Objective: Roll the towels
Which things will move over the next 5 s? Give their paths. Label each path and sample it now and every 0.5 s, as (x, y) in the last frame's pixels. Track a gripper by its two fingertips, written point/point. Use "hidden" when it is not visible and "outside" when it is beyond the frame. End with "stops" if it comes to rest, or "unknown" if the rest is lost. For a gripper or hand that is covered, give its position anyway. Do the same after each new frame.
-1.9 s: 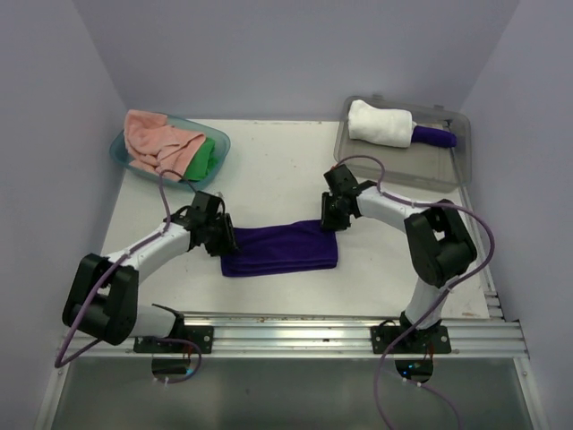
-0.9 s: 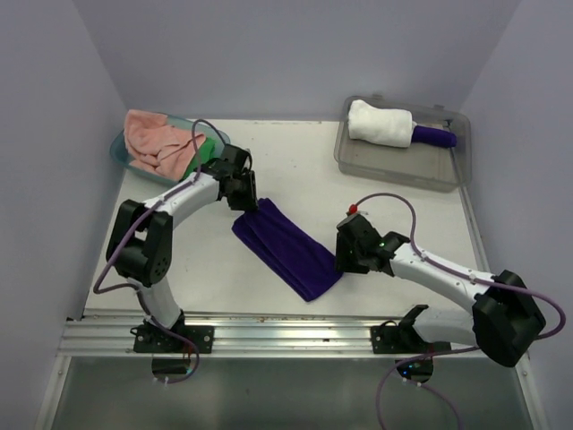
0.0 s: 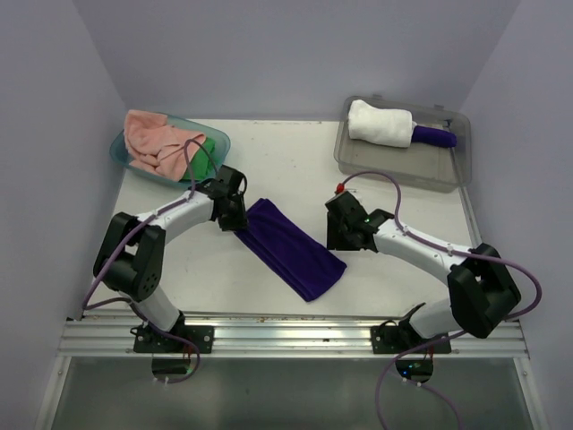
robot's left gripper: (238, 229)/(246, 227) (239, 226)/(245, 225) (237, 224)/(245, 222) (240, 220)/(244, 219) (240, 219)/(246, 218) (246, 220)/(246, 220) (239, 215)/(239, 215) (236, 226)/(238, 225) (235, 219)/(240, 218) (247, 241)/(248, 241) (261, 197)/(262, 197)
robot's right gripper: (330, 245)/(342, 245) (331, 247)/(343, 247) (329, 249)/(341, 249) (327, 253)/(339, 253) (327, 253)/(339, 252) (326, 247)/(343, 246) (322, 230)/(341, 229) (317, 240)/(329, 238) (315, 248)/(324, 246) (320, 256)/(328, 254) (309, 271)/(317, 269)

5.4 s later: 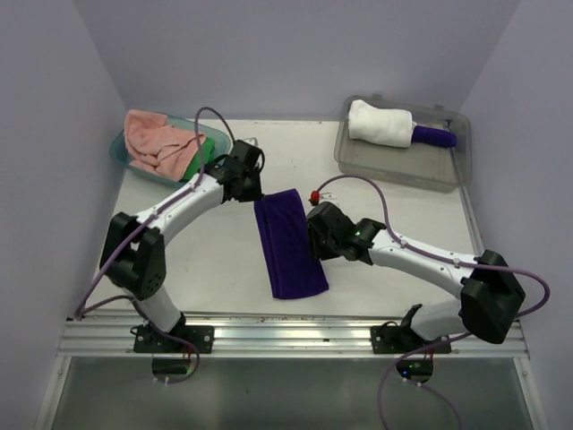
folded purple towel: (290, 245) (290, 245) (290, 245) (290, 245) (291, 236) (292, 227) (293, 223) (293, 223) (292, 228) (290, 233) (290, 233)
robot's left gripper: (256, 199)/(261, 198) (257, 235)/(267, 234) (254, 210)/(264, 208) (251, 200)/(261, 198) (240, 196)/(259, 192) (226, 203)/(248, 198) (256, 239)/(276, 236) (279, 249)/(287, 248) (273, 259)/(283, 257) (255, 271)/(275, 268) (254, 278)/(268, 276)
robot's right gripper: (311, 253)/(323, 250) (314, 256)/(324, 253) (314, 246)/(325, 244) (285, 206)/(296, 205) (284, 199)/(293, 199) (288, 184)/(297, 186) (298, 178)/(309, 180) (308, 241)/(312, 241) (310, 253)/(313, 253) (315, 262)/(328, 263) (311, 274)/(324, 276)

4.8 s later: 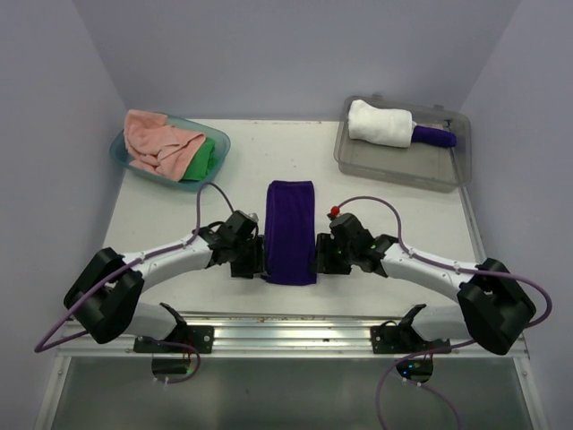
folded purple towel: (290, 233) (290, 233) (290, 232) (290, 229) (290, 225) (290, 224) stops
robot's left gripper: (254, 276)/(269, 273) (261, 277)/(266, 276) (264, 277)/(264, 277) (266, 264)/(266, 264) (271, 248)/(271, 248) (264, 248)/(264, 248) (259, 240)/(268, 238) (260, 240)/(268, 238) (259, 243)/(268, 240) (239, 240)/(258, 233) (250, 236)/(264, 231)
robot's right gripper: (310, 270)/(323, 271) (311, 277)/(320, 278) (315, 278)/(315, 278) (315, 262)/(315, 262) (311, 244)/(311, 244) (316, 244)/(316, 244) (310, 241)/(326, 242) (309, 238)/(314, 238) (301, 243)/(304, 243) stops

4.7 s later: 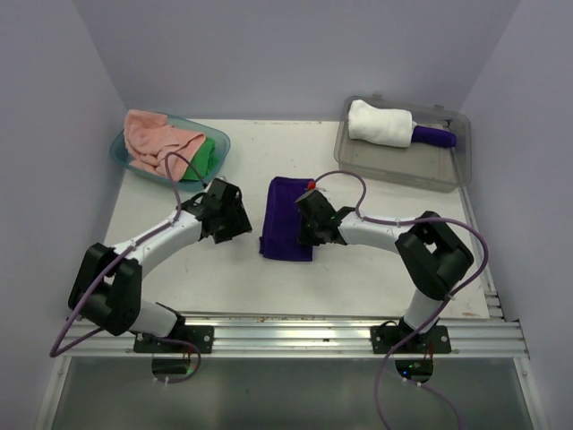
folded purple towel: (289, 219) (290, 220) (297, 225) (306, 245) (306, 245) (305, 245) (303, 247) (297, 251) stops
robot's left gripper: (232, 237)/(250, 230) (268, 243)/(281, 240) (269, 246)/(281, 242) (253, 238)/(269, 233) (244, 225)/(260, 219) (236, 239)/(252, 232) (240, 259)/(255, 252) (246, 271)/(264, 261) (258, 264)/(259, 264) stops
robot's right gripper: (299, 241)/(302, 241) (299, 241)/(302, 241) (300, 249)/(303, 249) (300, 264)/(310, 263) (287, 279)/(301, 264) (286, 284)/(293, 274) (279, 279)/(279, 279) (267, 279)/(268, 278) (262, 286)/(276, 276) (256, 284)/(271, 267) (257, 284)/(266, 272)

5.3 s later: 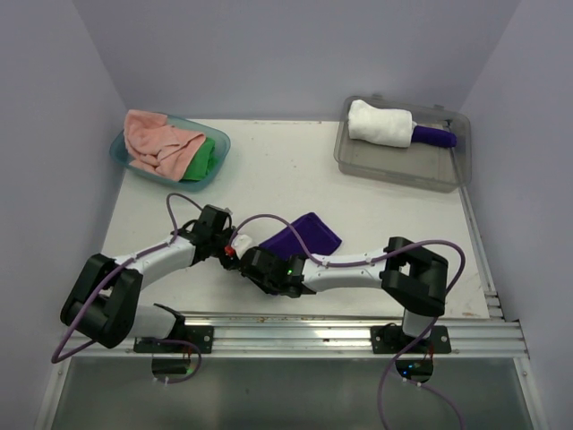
folded purple towel: (295, 252) (299, 248) (300, 248) (300, 248) (300, 249) (301, 248) (301, 248) (301, 248) (301, 247) (302, 249) (307, 255)
robot's left gripper: (255, 263)/(256, 263) (248, 258)/(262, 249) (247, 255)/(260, 246) (260, 247)/(270, 242) (269, 245)/(278, 241) (273, 248)/(281, 244) (276, 247)/(284, 243) (277, 246)/(286, 241) (270, 240)/(287, 230) (255, 227)/(273, 215) (262, 253)/(280, 242)
robot's right gripper: (262, 274)/(262, 274) (267, 269)/(267, 269) (271, 259)/(271, 259) (271, 259)/(271, 259) (274, 261)/(274, 261) (284, 252)/(294, 252) (269, 271)/(277, 264) (279, 267)/(289, 258) (282, 261)/(283, 261) (285, 264)/(285, 263) (291, 268)/(292, 268)

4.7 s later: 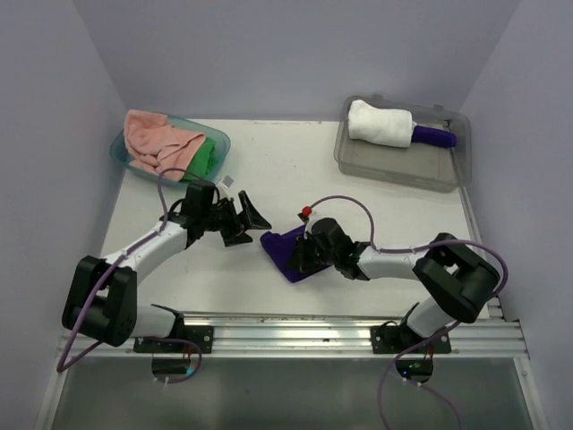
folded purple towel: (303, 250) (310, 258) (312, 258) (312, 258) (309, 255) (305, 251) (305, 251) (305, 251) (311, 250) (319, 250) (321, 251)
robot's left gripper: (253, 238)/(270, 226) (271, 261)/(287, 250) (283, 254)/(283, 253) (282, 255)/(282, 254) (278, 256)/(279, 256) (277, 258)/(278, 258) (277, 258)/(277, 258) (276, 257)/(277, 257) (260, 247)/(274, 237) (256, 242)/(270, 231) (276, 254)/(290, 246)
robot's right gripper: (286, 265)/(286, 265) (291, 270)/(291, 270) (289, 255)/(305, 256) (327, 247)/(348, 247) (331, 239)/(331, 239) (325, 229)/(337, 229) (281, 266)/(296, 252) (281, 269)/(286, 263) (293, 262)/(294, 261) (305, 254)/(305, 254) (303, 257)/(304, 257)

